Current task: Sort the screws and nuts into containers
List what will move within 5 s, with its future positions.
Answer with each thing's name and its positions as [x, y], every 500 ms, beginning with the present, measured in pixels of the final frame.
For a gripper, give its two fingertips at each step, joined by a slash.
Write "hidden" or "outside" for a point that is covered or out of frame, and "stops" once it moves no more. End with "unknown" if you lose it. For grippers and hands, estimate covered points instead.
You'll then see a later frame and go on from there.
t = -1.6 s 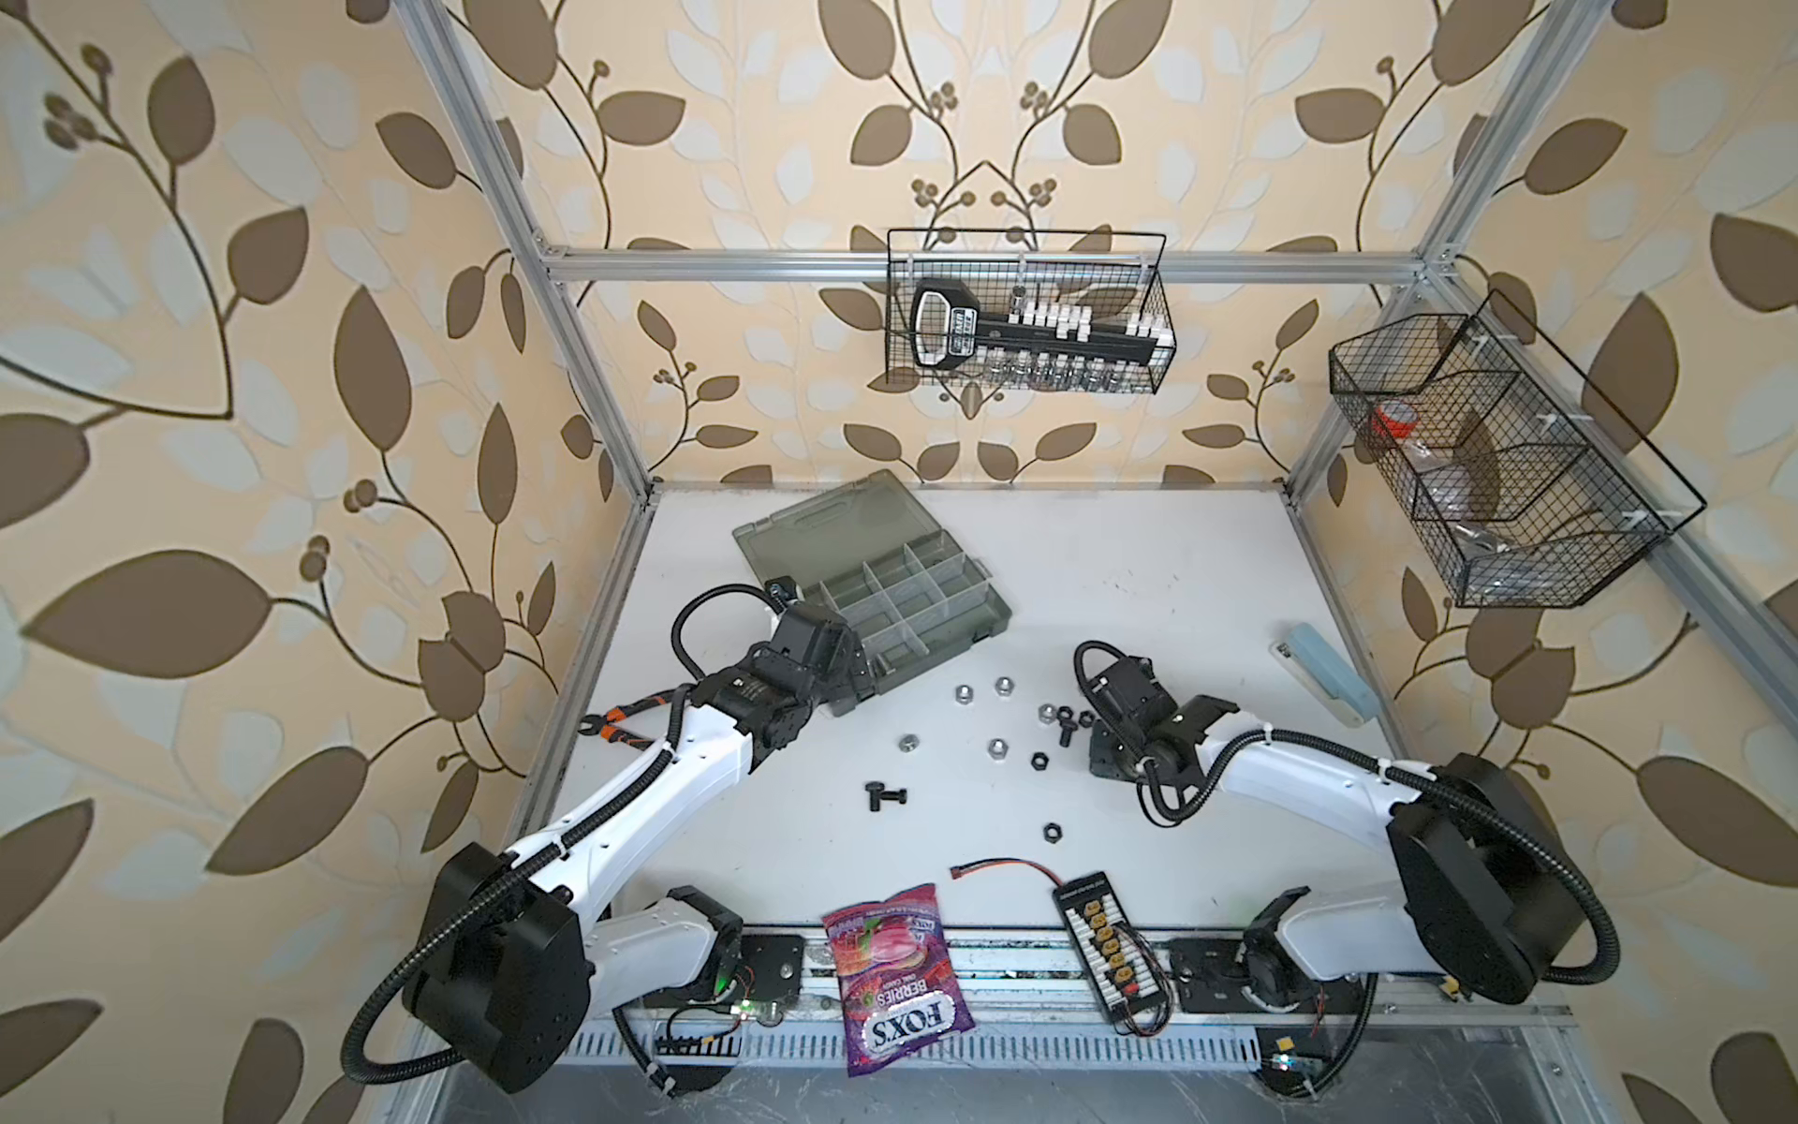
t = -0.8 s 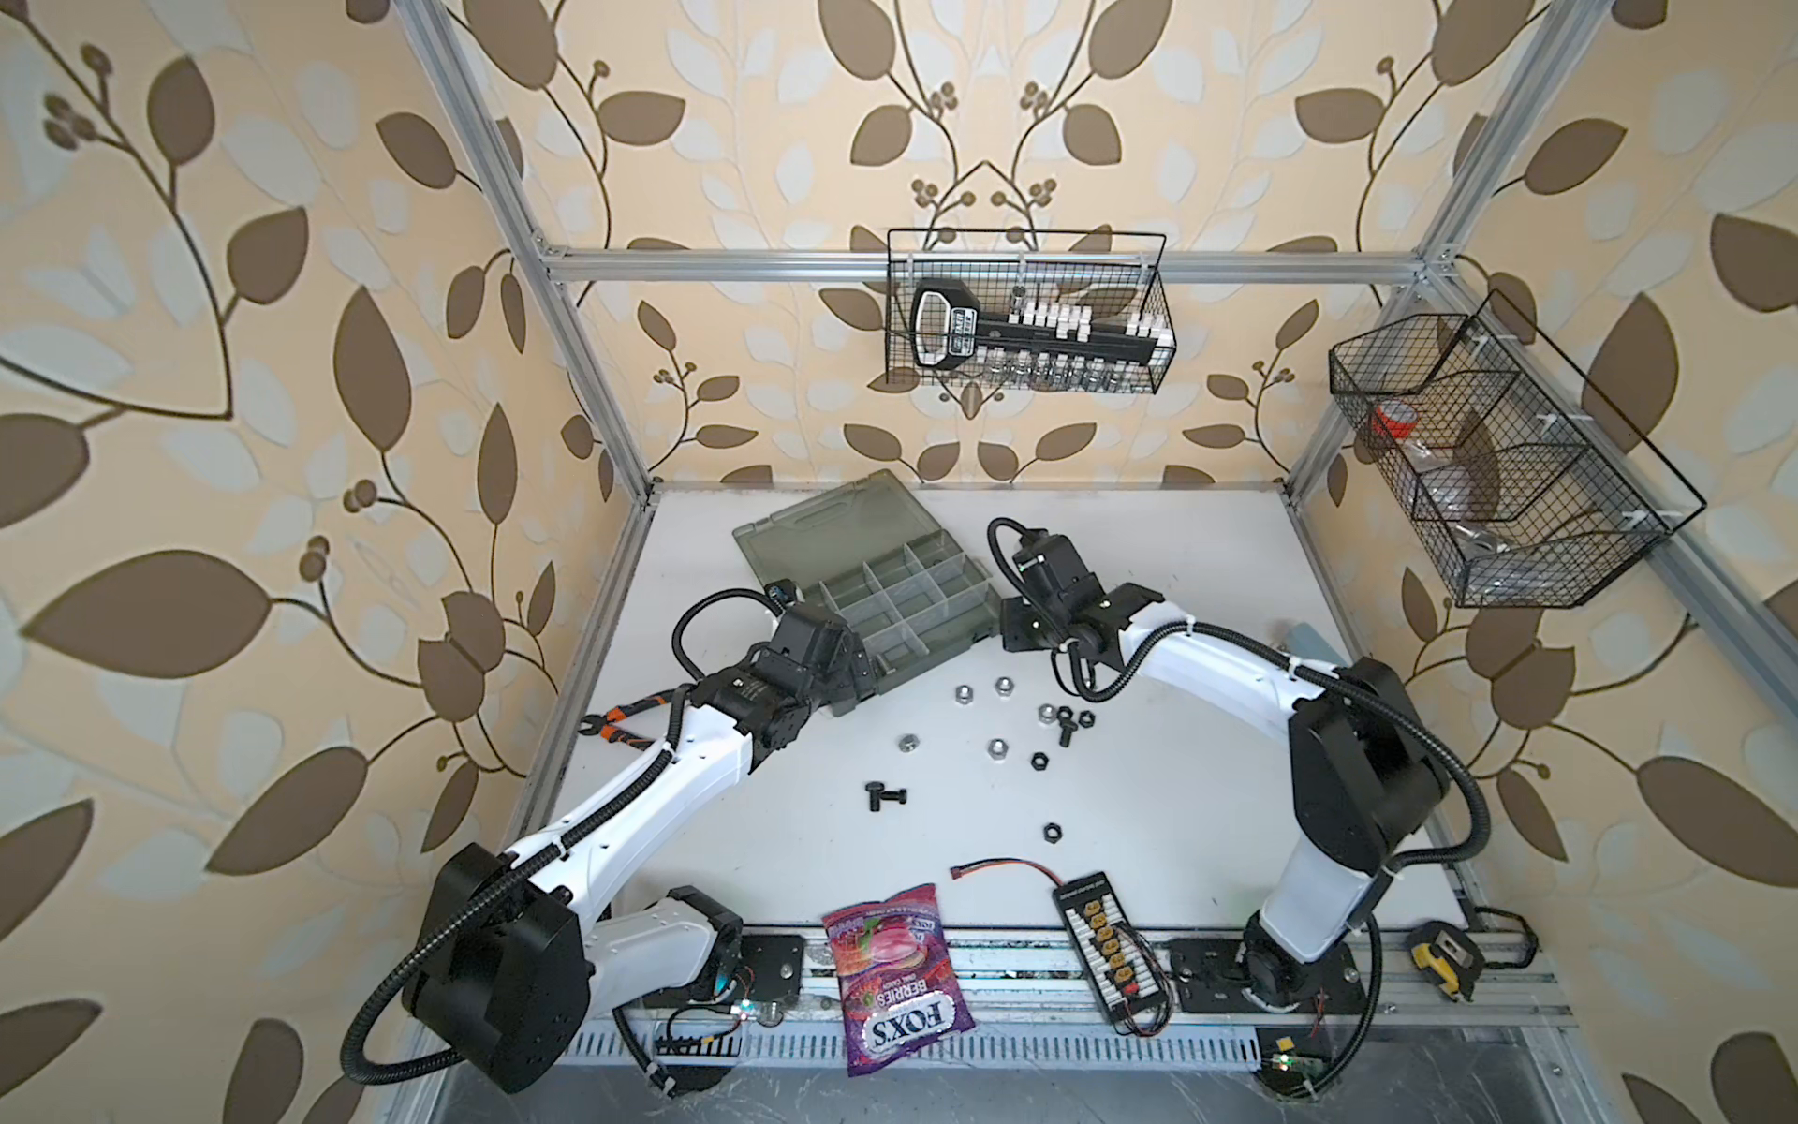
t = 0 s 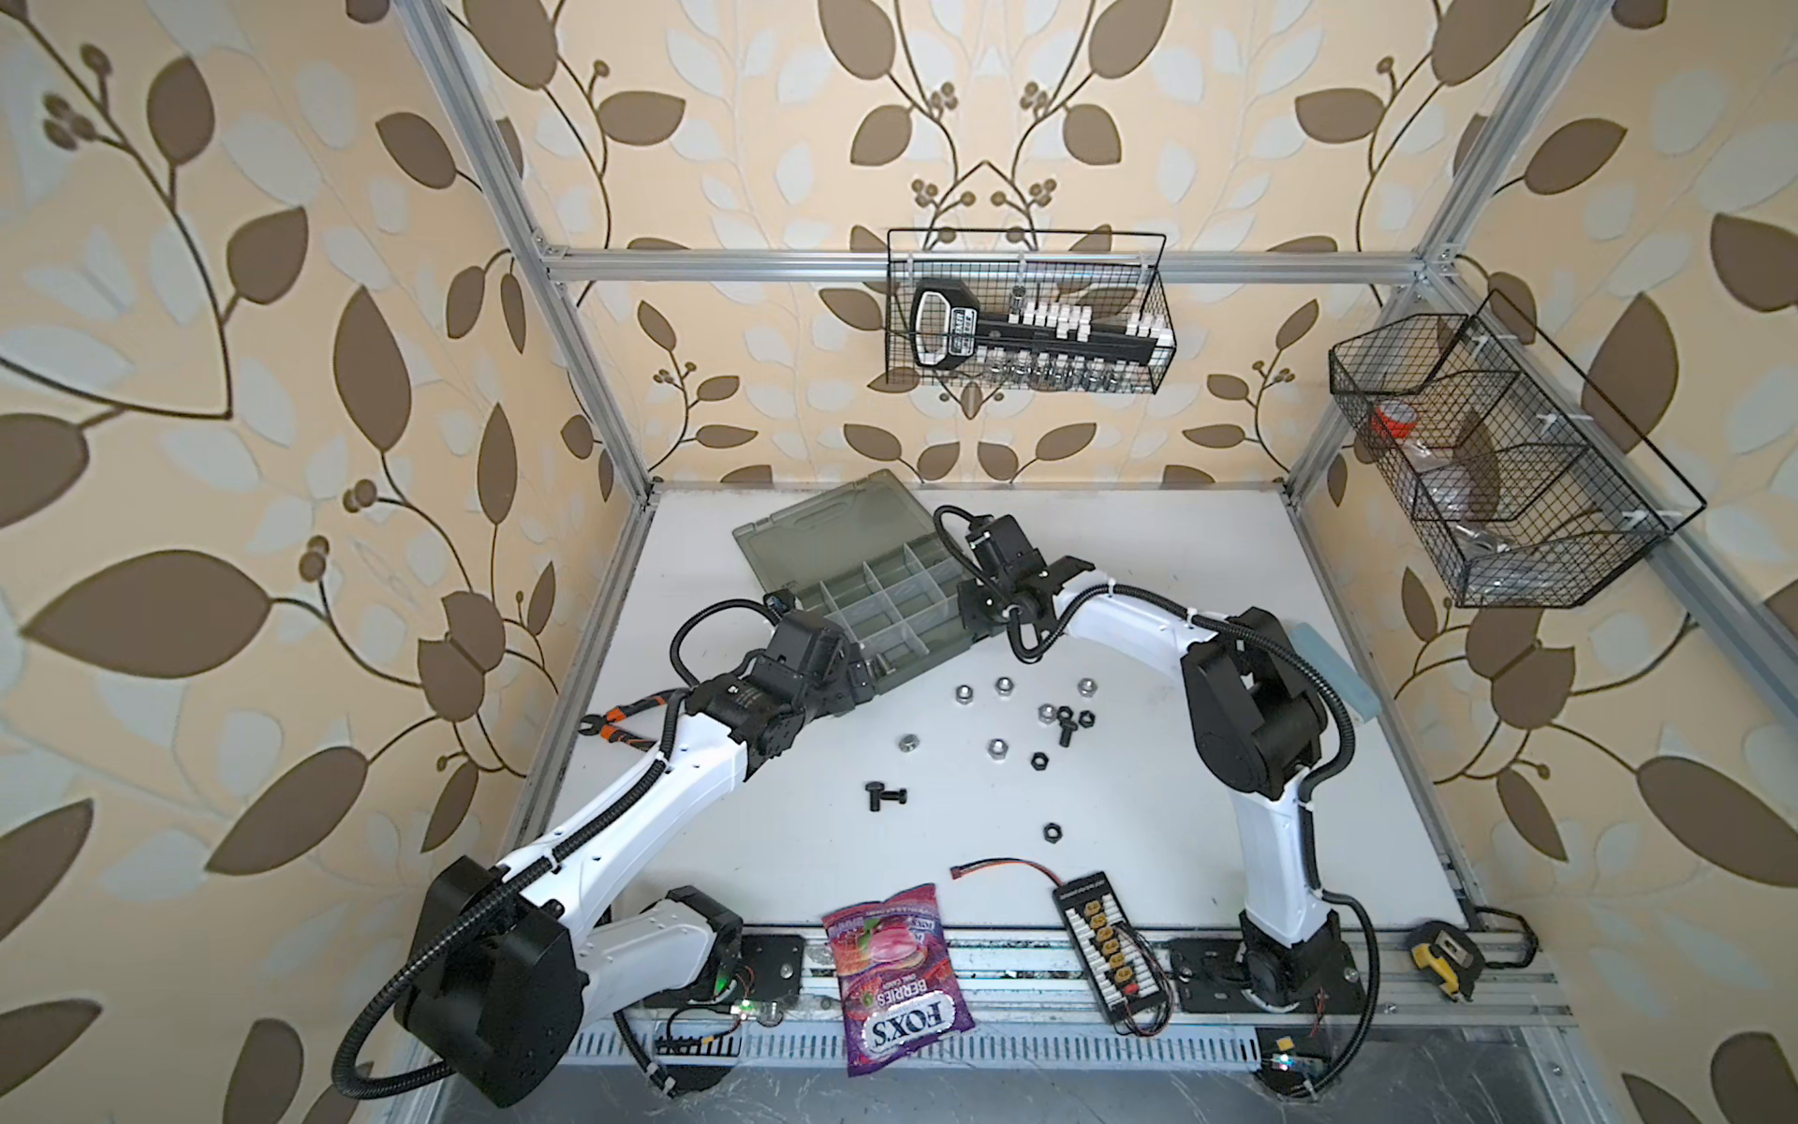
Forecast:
robot's left gripper: [788, 688]/[857, 667] [805, 712]/[865, 694] [851, 774]/[899, 767] [860, 797]/[886, 794] [865, 804]/[881, 802] [863, 801]/[879, 800] [869, 793]/[878, 792] [880, 732]/[887, 732] [931, 634]/[938, 635] [939, 636]/[946, 637] [934, 634]/[953, 637]
robot's right gripper: [969, 603]/[979, 602] [965, 603]/[986, 600] [1016, 594]/[1075, 592] [1083, 609]/[1156, 614] [1090, 600]/[1164, 608] stops

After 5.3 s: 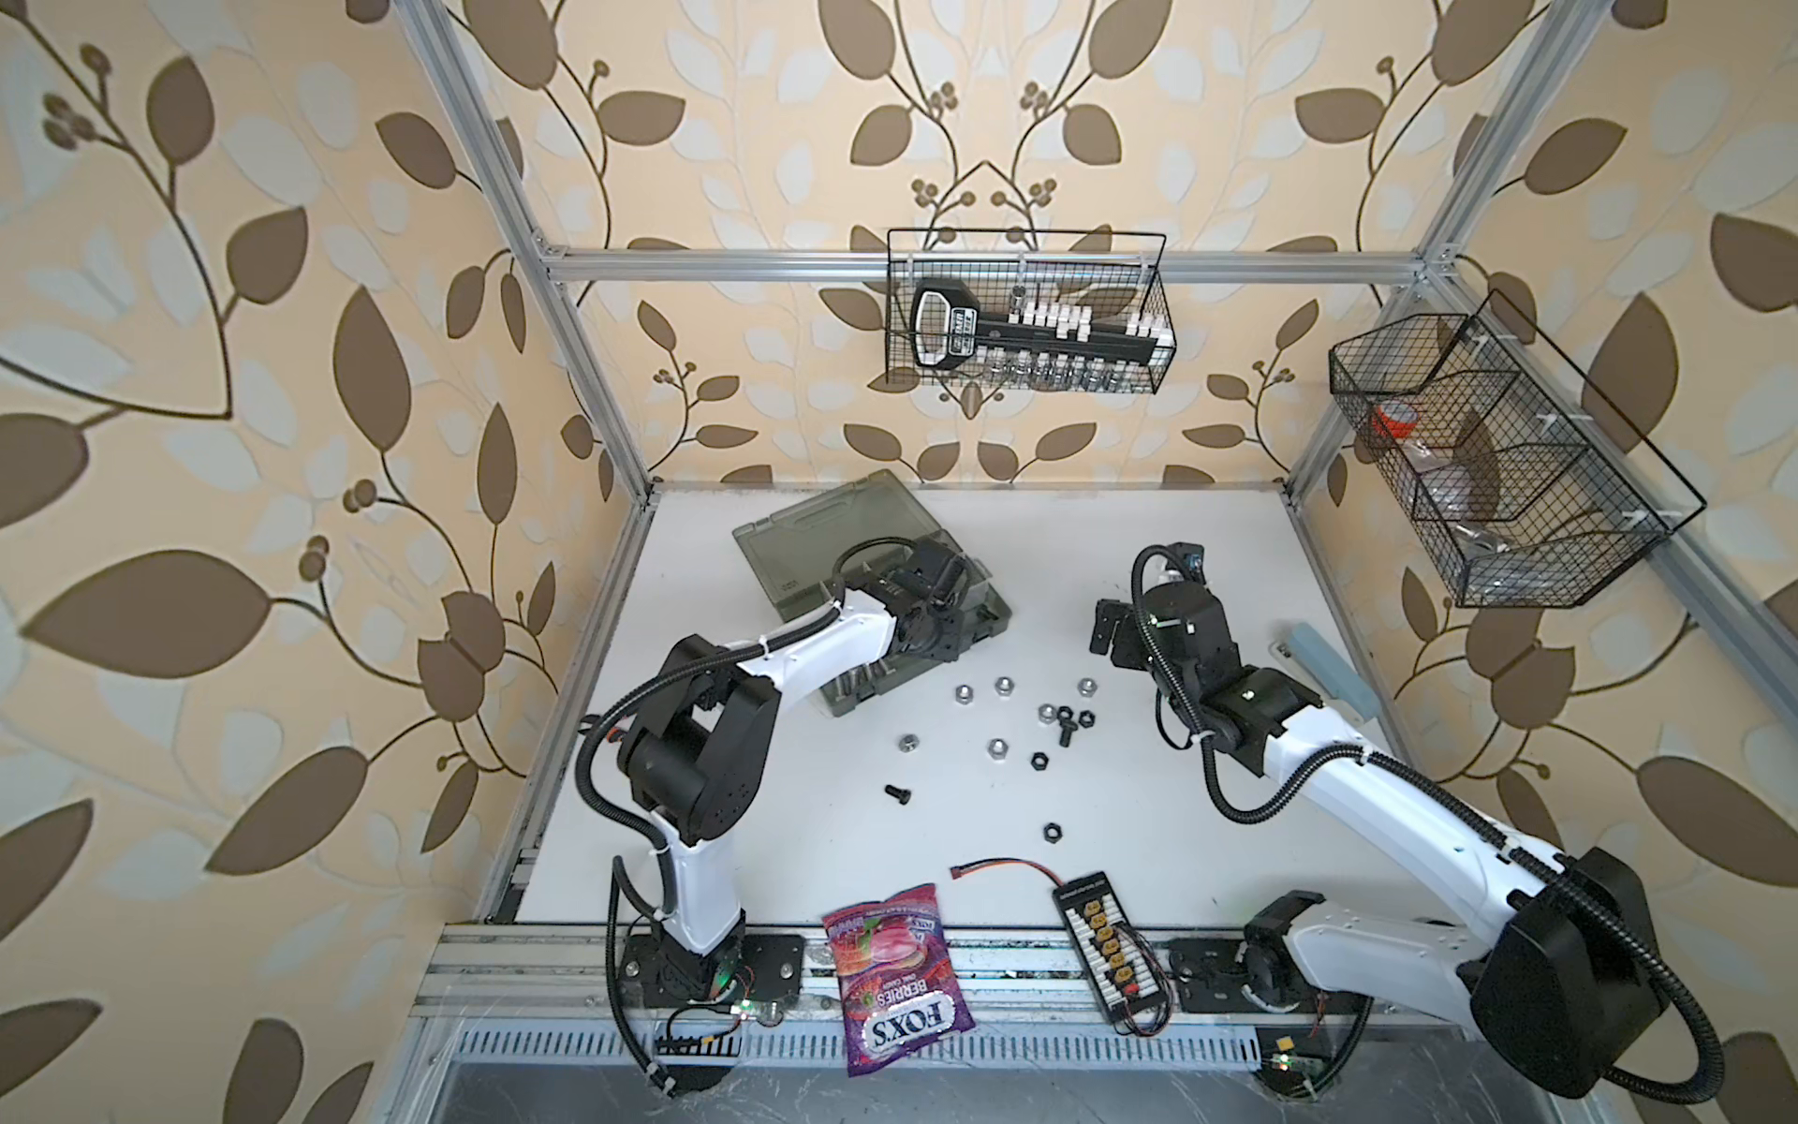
robot's left gripper: [925, 637]/[950, 641] [857, 690]/[910, 702] [820, 773]/[888, 782] [826, 792]/[896, 804] [845, 784]/[902, 796] [869, 766]/[915, 778] [890, 756]/[921, 765] [906, 760]/[924, 764] [907, 766]/[918, 768] [912, 767]/[917, 768] [901, 778]/[906, 778]

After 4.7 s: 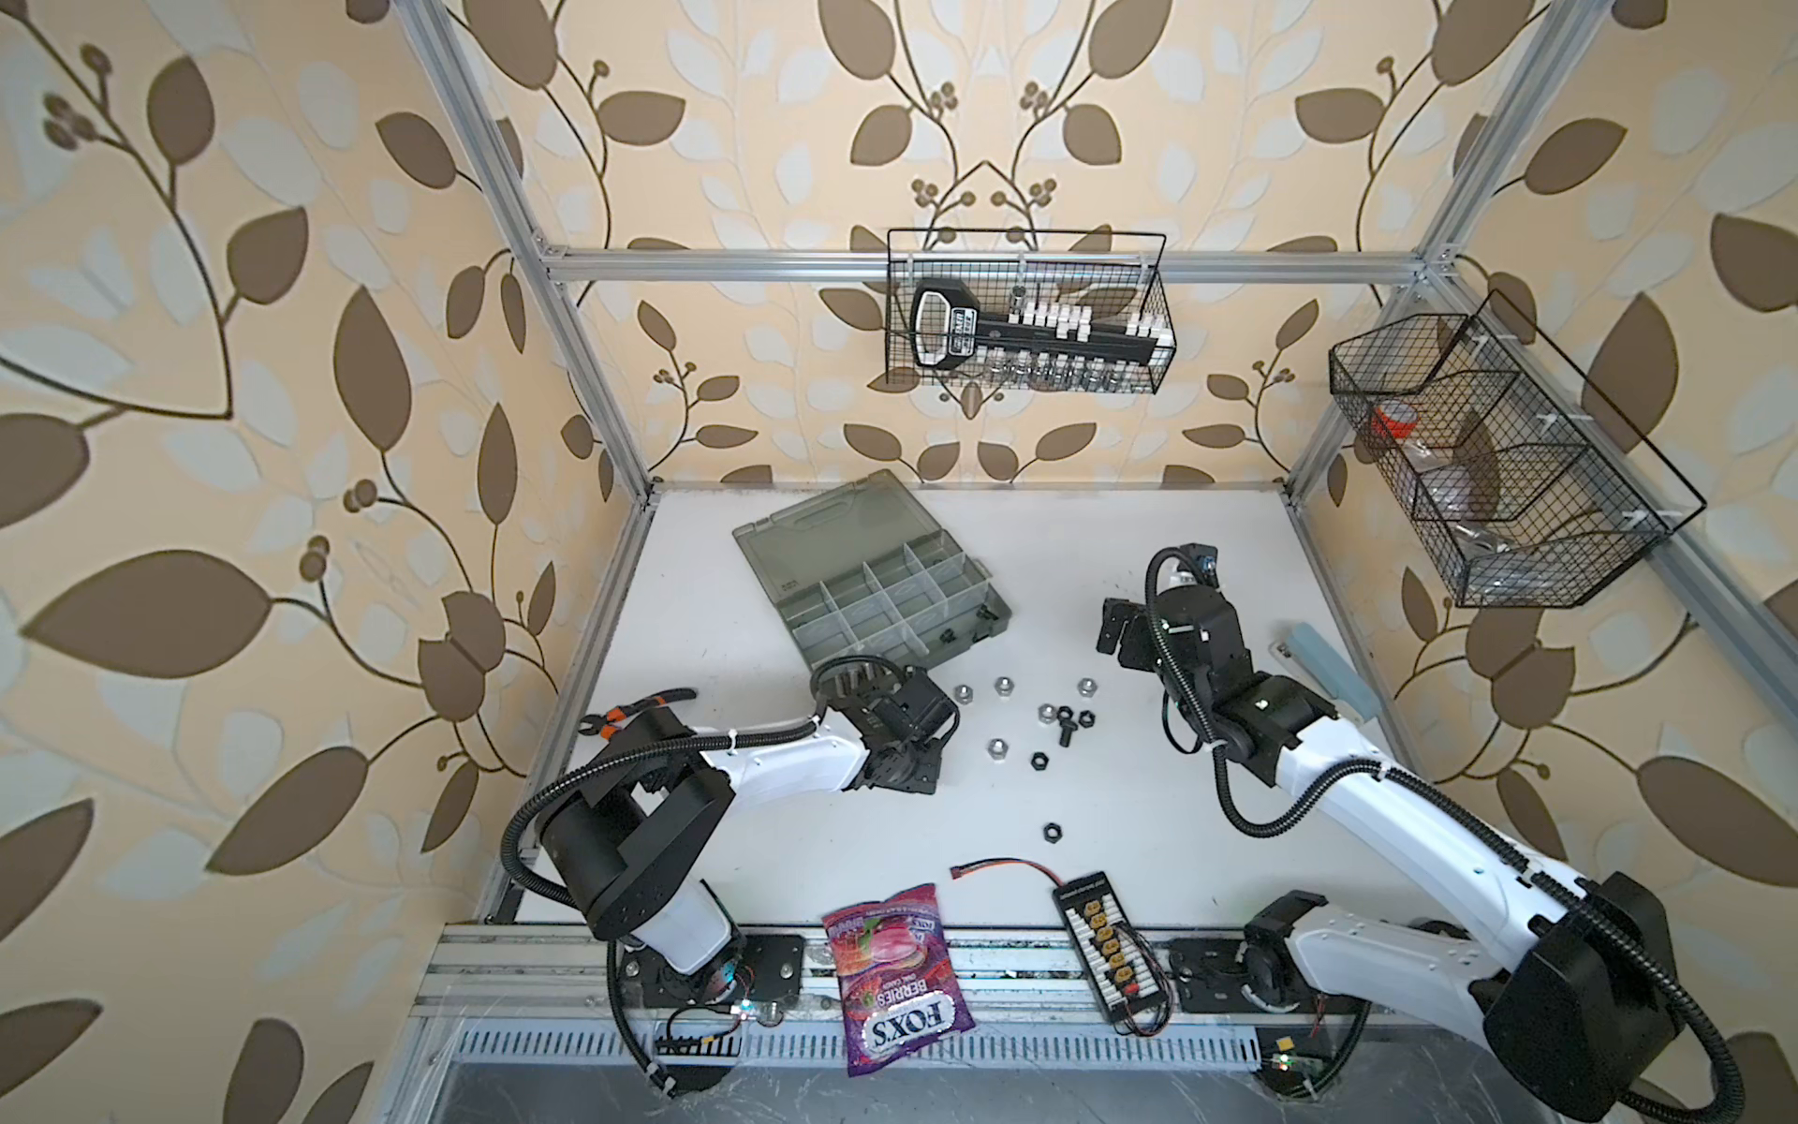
robot's left gripper: [910, 768]/[915, 769] [910, 761]/[915, 762] [993, 635]/[997, 636] [948, 615]/[953, 616] [943, 633]/[948, 634] [934, 635]/[950, 638] [913, 617]/[954, 622] [830, 657]/[903, 654] [781, 702]/[855, 684] [768, 705]/[842, 684] [762, 715]/[836, 693]
robot's right gripper: [1107, 604]/[1181, 617] [1107, 603]/[1181, 617] [1108, 602]/[1183, 616] [1106, 604]/[1180, 618] [1104, 606]/[1177, 619] [1099, 610]/[1172, 622] [1094, 643]/[1166, 652] [1070, 708]/[1122, 709] [1058, 717]/[1086, 718] stops

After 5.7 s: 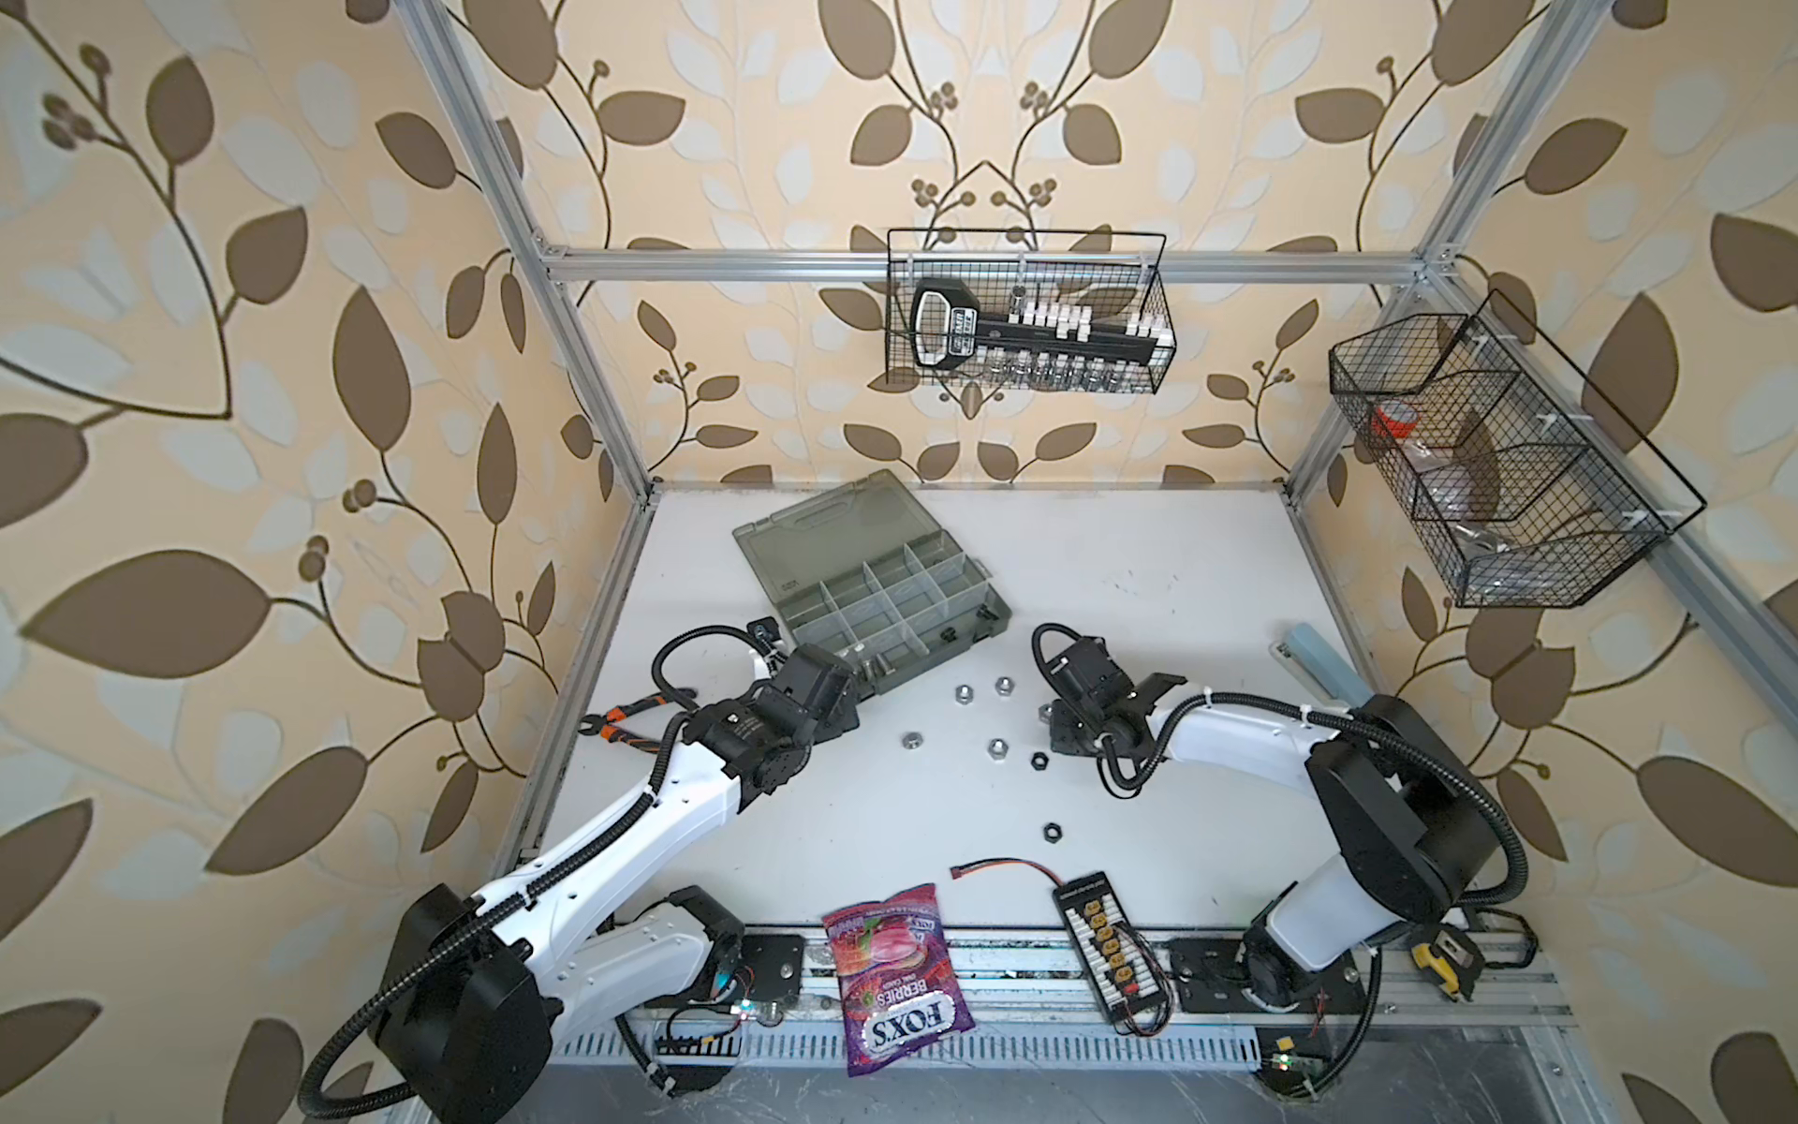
robot's left gripper: [760, 715]/[833, 692] [761, 715]/[833, 692] [763, 714]/[836, 691] [764, 715]/[837, 692] [775, 714]/[846, 691] [777, 713]/[848, 689] [777, 713]/[848, 690] [782, 714]/[853, 692] [817, 727]/[885, 717] [891, 722]/[942, 727] [889, 721]/[931, 745]
robot's right gripper: [1064, 732]/[1084, 734] [1071, 738]/[1092, 740] [1081, 741]/[1089, 742] [1068, 712]/[1076, 712] [993, 620]/[999, 619] [964, 610]/[971, 609] [959, 611]/[977, 608] [970, 598]/[993, 595] [1038, 613]/[1106, 611] [1101, 604]/[1175, 613] [1102, 606]/[1177, 616]

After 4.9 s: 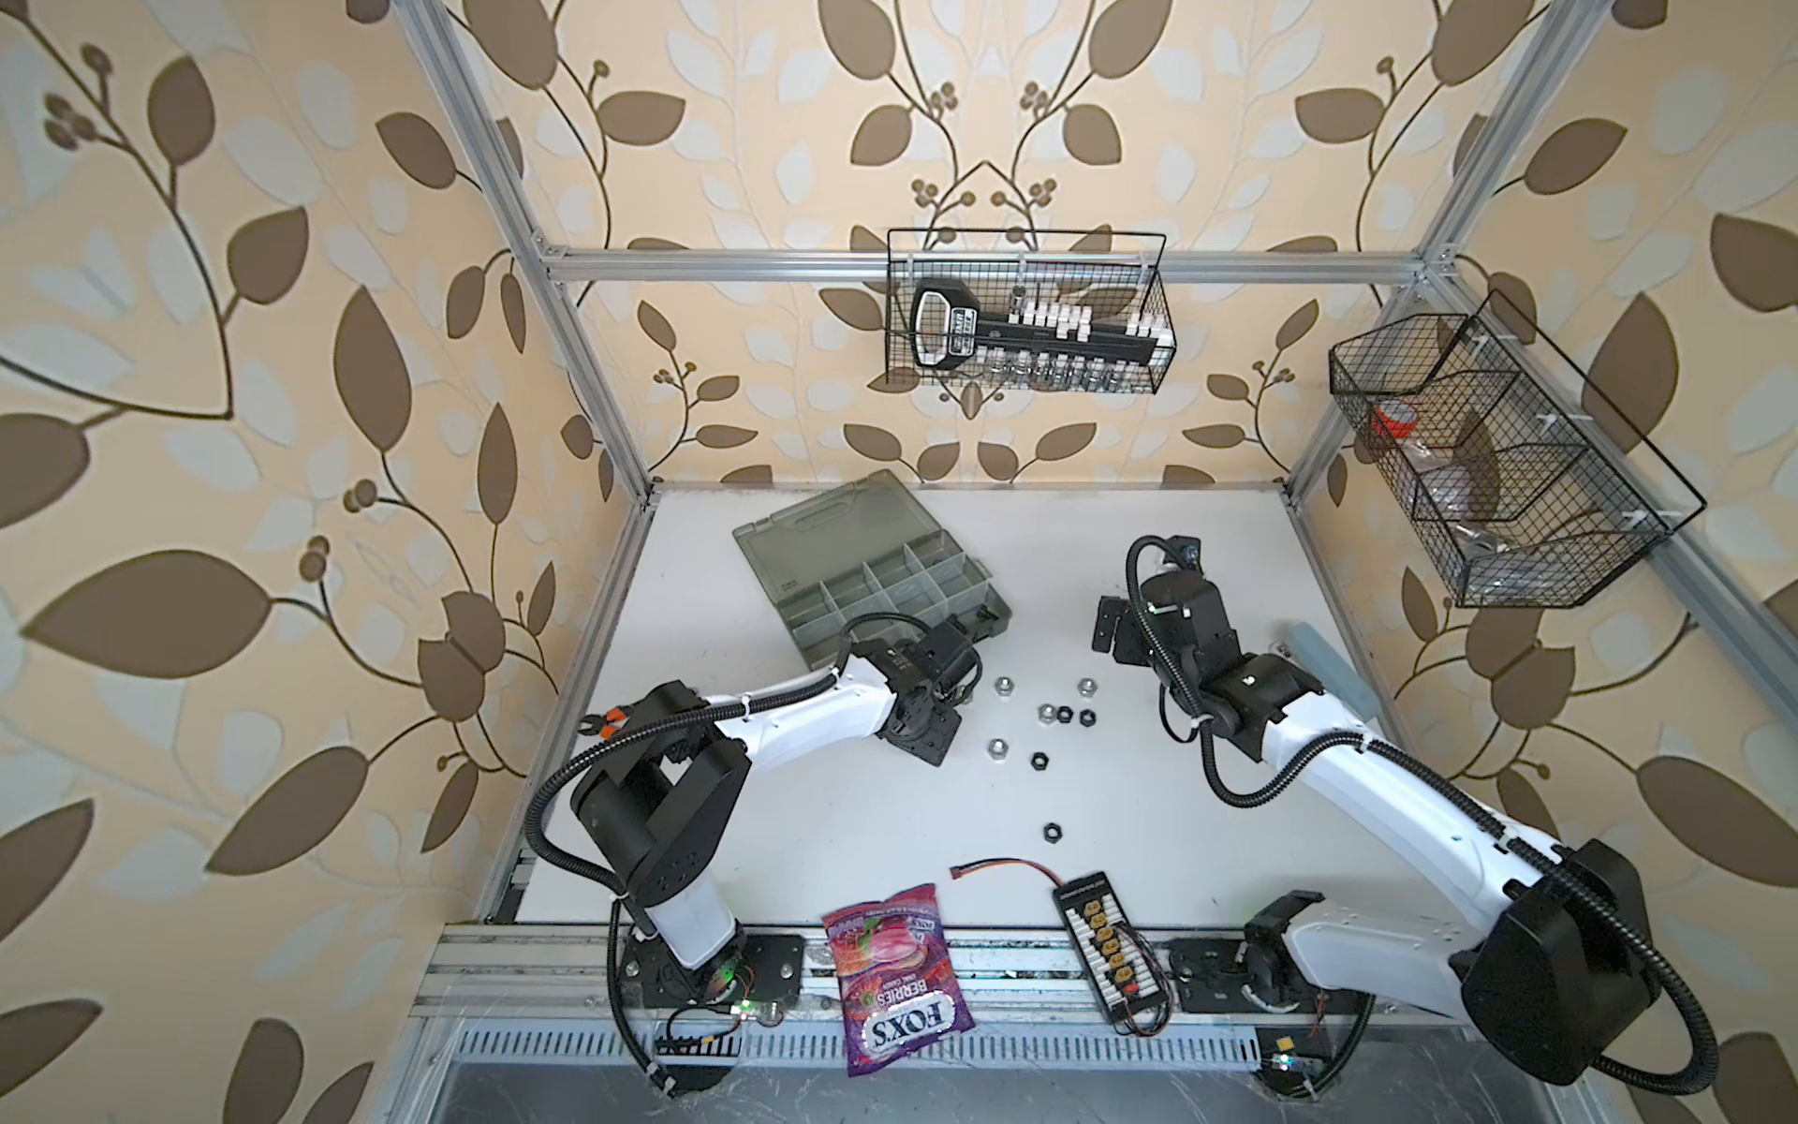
robot's left gripper: [892, 720]/[936, 742] [891, 726]/[923, 751] [900, 733]/[922, 751] [913, 741]/[919, 746] [895, 683]/[903, 686] [824, 631]/[833, 631] [820, 628]/[828, 627] [821, 626]/[829, 625] [822, 635]/[830, 634] [820, 636]/[835, 634] [883, 636]/[907, 637]

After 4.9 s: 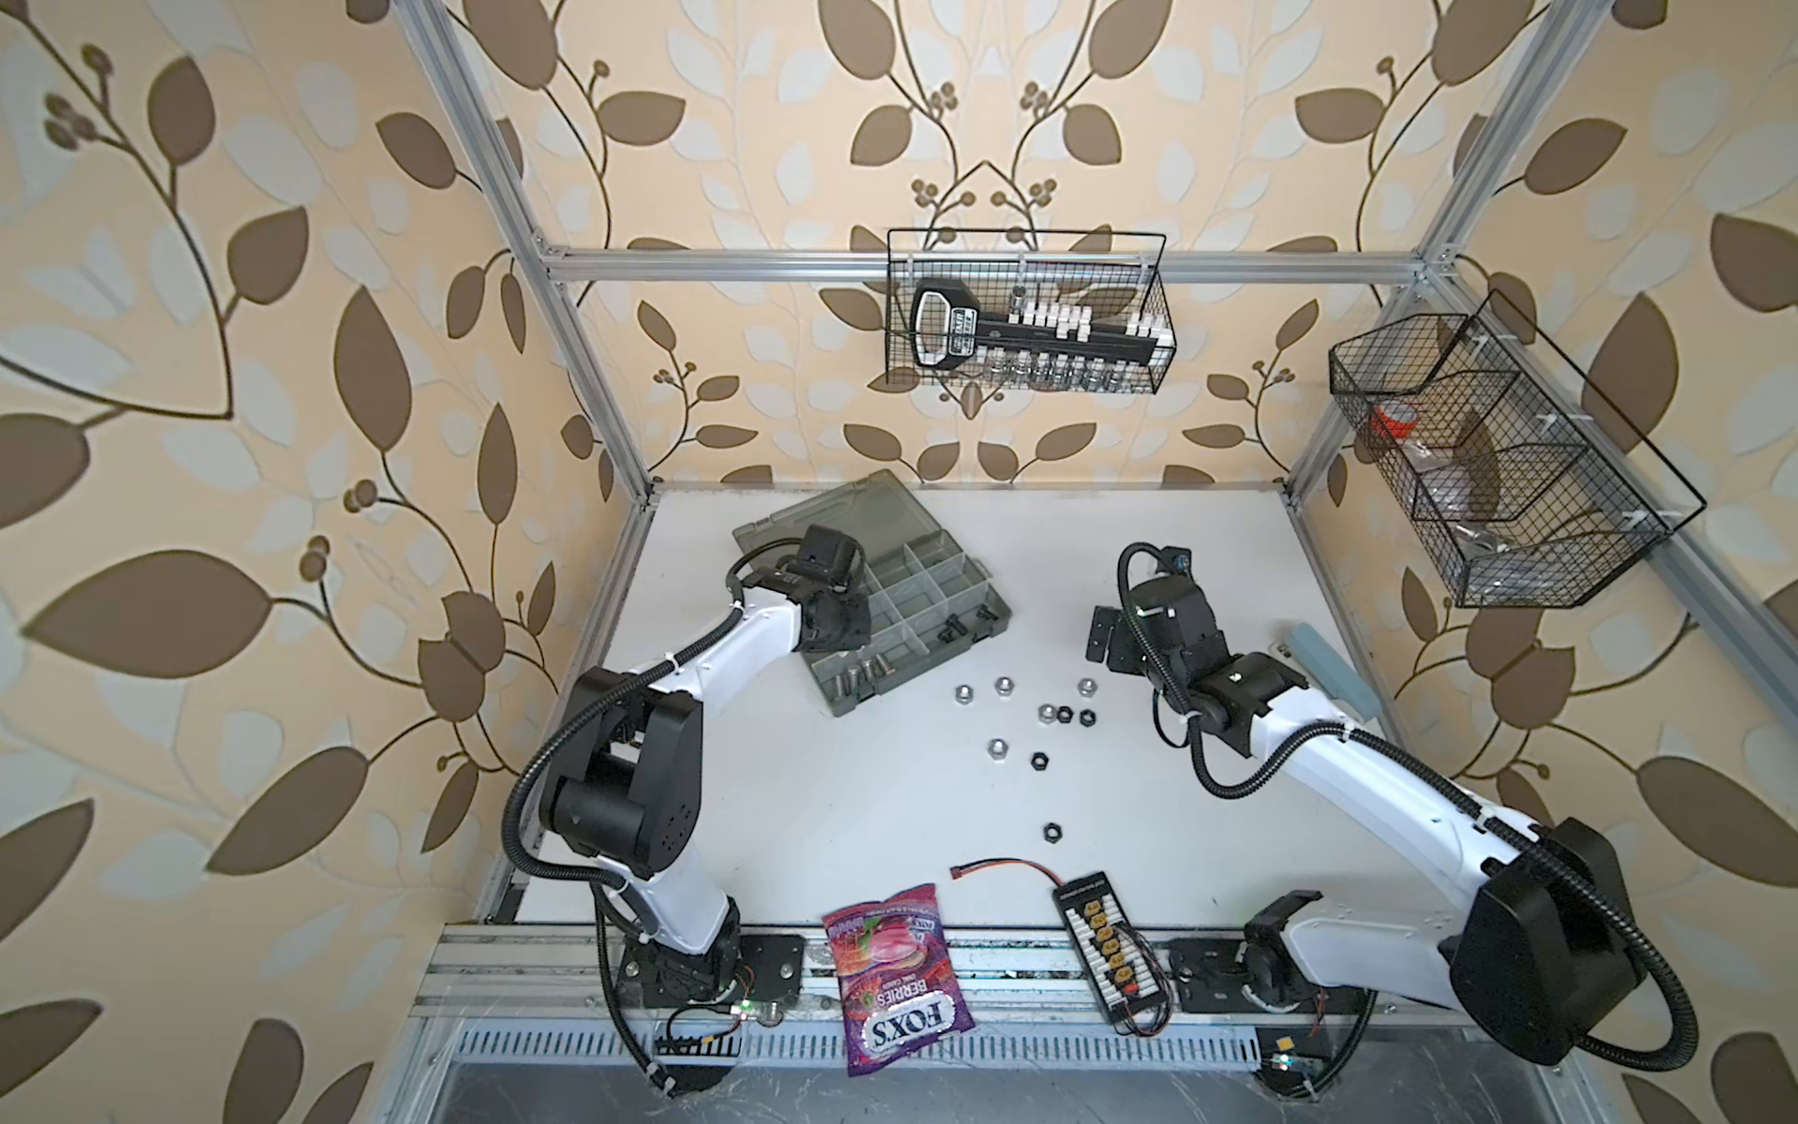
robot's left gripper: [841, 634]/[859, 633] [933, 679]/[972, 689] [953, 688]/[985, 698] [956, 689]/[980, 698] [959, 690]/[978, 695] [960, 694]/[978, 700] [952, 708]/[973, 716] [952, 710]/[971, 717] [954, 711]/[968, 716] [943, 710]/[957, 715] [871, 631]/[886, 632]
robot's right gripper: [1096, 620]/[1169, 631] [1123, 629]/[1195, 648] [1127, 628]/[1198, 648] stops

